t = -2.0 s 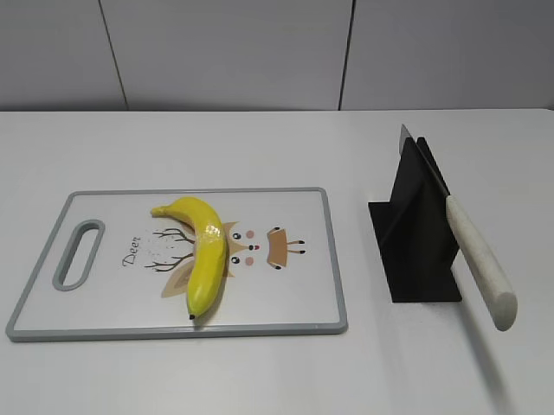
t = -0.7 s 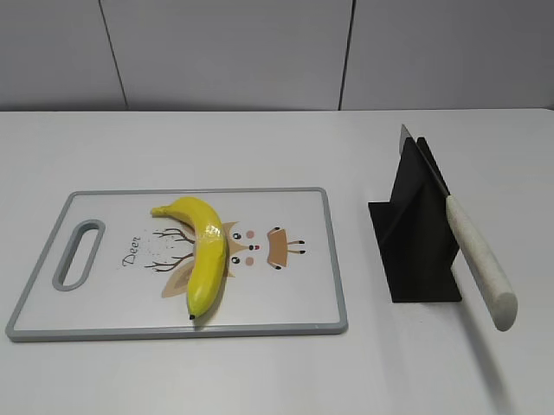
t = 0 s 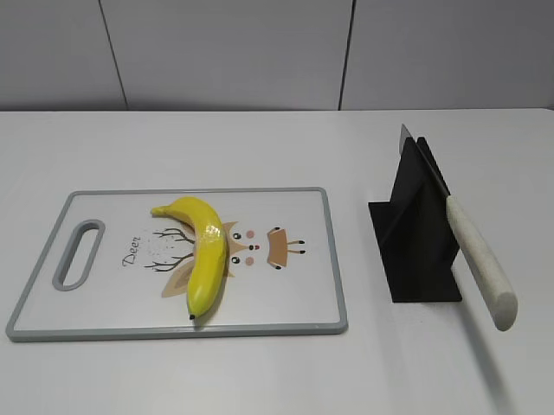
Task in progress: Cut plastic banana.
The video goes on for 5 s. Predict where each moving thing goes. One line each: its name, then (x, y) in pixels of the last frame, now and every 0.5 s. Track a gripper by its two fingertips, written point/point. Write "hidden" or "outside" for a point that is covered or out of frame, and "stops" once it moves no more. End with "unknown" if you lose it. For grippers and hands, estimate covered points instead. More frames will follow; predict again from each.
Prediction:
knife with white handle: (452, 218) (452, 218) (452, 218) (452, 218) (452, 218) (452, 218) (461, 185) (454, 105) (389, 71) (296, 83) (273, 120)
robot's left gripper: outside outside outside outside outside outside outside outside outside outside (71, 66)/(75, 126)
robot's right gripper: outside outside (544, 249)/outside (478, 273)/(526, 266) (449, 293)/(491, 291) (462, 292)/(480, 292) (467, 254)/(486, 254) (471, 136)/(490, 136) (444, 101)/(455, 92) (364, 113)/(369, 103) (348, 164)/(347, 153)

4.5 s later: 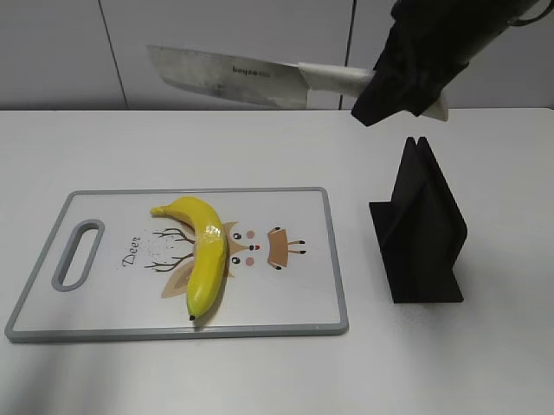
knife with white handle: (293, 84) (272, 121) (252, 159) (249, 156) (244, 173) (246, 219) (246, 220) (250, 207) (255, 195) (263, 169) (304, 102)
robot's left gripper: outside (75, 69)/(78, 129) (127, 134)/(121, 183) (135, 158)/(133, 177) (139, 177)/(139, 178) (162, 257)/(162, 257) (163, 246)/(163, 247) (145, 208)/(145, 209) (135, 196)/(133, 206) (107, 138)/(115, 186) outside
robot's right gripper: (363, 116)/(368, 105) (348, 166)/(347, 155) (322, 175)/(320, 164) (313, 176)/(311, 165) (307, 189)/(306, 179) (309, 248)/(308, 239) (310, 239)/(309, 229) (313, 207)/(311, 198) (324, 201)/(322, 191) (330, 191)/(330, 181) (352, 117)/(359, 110)

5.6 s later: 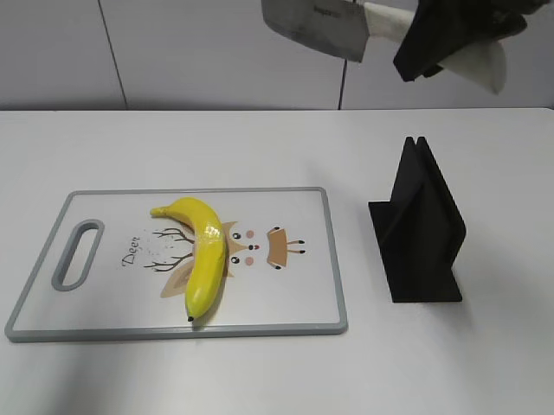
knife with white handle: (377, 38) (436, 86) (452, 111) (465, 127) (456, 150) (447, 153) (446, 154) (454, 169) (457, 183) (454, 191) (450, 199)
robot's right gripper: (411, 72)/(425, 70) (449, 128)/(466, 127) (475, 142)/(494, 143) (471, 160)/(489, 161) (462, 185)/(479, 185) (454, 203)/(471, 203) (454, 204)/(471, 205) (469, 213)/(487, 213) (471, 215)/(489, 216) (453, 221)/(489, 223) (440, 209)/(501, 199)

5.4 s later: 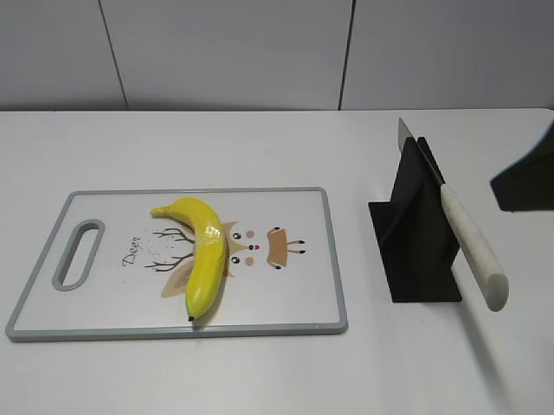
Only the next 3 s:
robot's right gripper: (511, 194)/outside outside outside outside stops

